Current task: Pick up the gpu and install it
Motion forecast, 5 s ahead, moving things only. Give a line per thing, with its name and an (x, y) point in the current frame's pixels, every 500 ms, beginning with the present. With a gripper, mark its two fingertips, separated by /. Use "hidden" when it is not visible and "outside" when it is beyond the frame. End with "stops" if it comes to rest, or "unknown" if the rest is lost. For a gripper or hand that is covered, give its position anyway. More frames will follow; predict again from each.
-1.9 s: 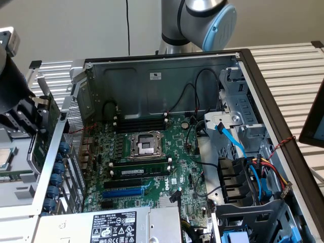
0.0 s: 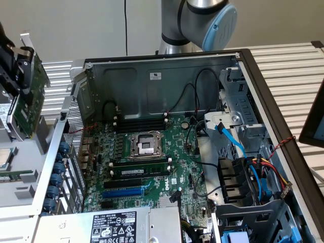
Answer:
green graphics card with black cooler: (29, 94) (25, 86) (23, 78) (22, 69) (21, 61) (20, 53) (29, 53) (38, 54) (47, 55) (55, 56) (67, 57)
gripper: (17, 114)/(8, 115) (14, 104)/(4, 106) (11, 94)/(0, 96) (9, 84)/outside (8, 73)/outside (8, 69)/outside (10, 68)/outside (25, 67)/(13, 67) (40, 66)/(28, 66) (56, 64)/(44, 65) (71, 63)/(59, 64)

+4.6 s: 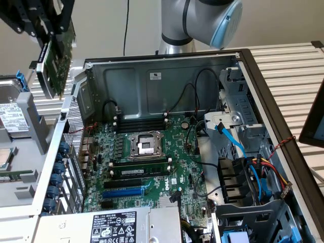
green graphics card with black cooler: (57, 56) (70, 57) (82, 59) (95, 61) (107, 62) (118, 63) (127, 64) (137, 66) (146, 67) (154, 68) (157, 69)
gripper: (59, 64)/(47, 65) (74, 63)/(62, 63) (89, 62)/(78, 62) (105, 61)/(93, 62) (120, 62)/(109, 63) (134, 63)/(122, 64) (145, 64)/(133, 65) (156, 65)/(144, 66) (166, 67)/(154, 68) (174, 68)/(162, 69) (177, 69)/(165, 69)

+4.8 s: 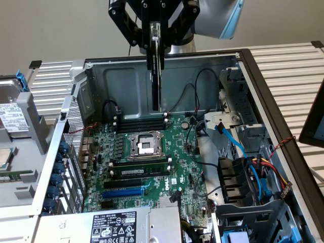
green graphics card with black cooler: (156, 69) (157, 69) (156, 70) (154, 71) (152, 72) (150, 72) (148, 73) (145, 74) (142, 75) (139, 75) (137, 75)
gripper: (176, 68)/(164, 69) (176, 69)/(164, 70) (173, 72)/(161, 73) (171, 74)/(159, 76) (169, 75)/(157, 78) (166, 76)/(155, 79) (163, 78)/(153, 81) (161, 80)/(151, 83) (159, 81)/(149, 85) (156, 82)/(147, 87) (154, 83)/(146, 87)

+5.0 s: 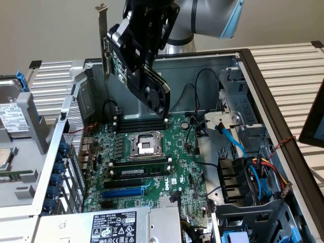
green graphics card with black cooler: (137, 75) (136, 76) (135, 77) (134, 80) (134, 82) (134, 85) (135, 89) (136, 92) (138, 95) (142, 97) (139, 98)
gripper: (154, 83)/(146, 87) (154, 83)/(146, 88) (155, 84)/(148, 89) (155, 85)/(149, 91) (155, 87)/(150, 93) (155, 88)/(151, 95) (156, 91)/(153, 97) (157, 93)/(155, 99) (162, 94)/(162, 100) (164, 95)/(164, 101) (161, 96)/(160, 103)

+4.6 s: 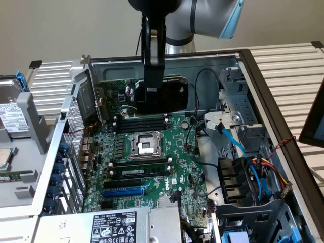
green graphics card with black cooler: (142, 97) (138, 98) (135, 100) (132, 103) (129, 105) (127, 108) (126, 112) (126, 117) (125, 124) (124, 127) (123, 131)
gripper: (164, 95)/(163, 101) (159, 97)/(159, 103) (155, 99)/(154, 106) (152, 100)/(151, 106) (145, 104)/(143, 110) (145, 109)/(143, 115) (145, 114)/(144, 120) (144, 120)/(143, 126) (143, 126)/(141, 132) (141, 129)/(140, 136) (139, 132)/(138, 139)

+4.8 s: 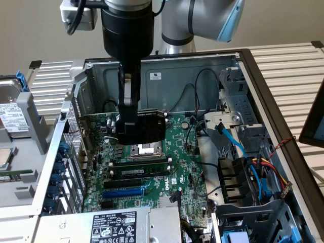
green graphics card with black cooler: (124, 130) (123, 134) (121, 138) (120, 142) (119, 145) (119, 147) (119, 148) (119, 147) (119, 148) (118, 150) (118, 153)
gripper: (140, 131)/(139, 138) (137, 135)/(135, 141) (135, 140)/(133, 146) (135, 145)/(134, 151) (135, 148)/(134, 155) (135, 148)/(134, 155) (135, 151)/(134, 157) (135, 150)/(134, 156) (135, 150)/(134, 157) (133, 154)/(132, 161) (133, 156)/(132, 163)

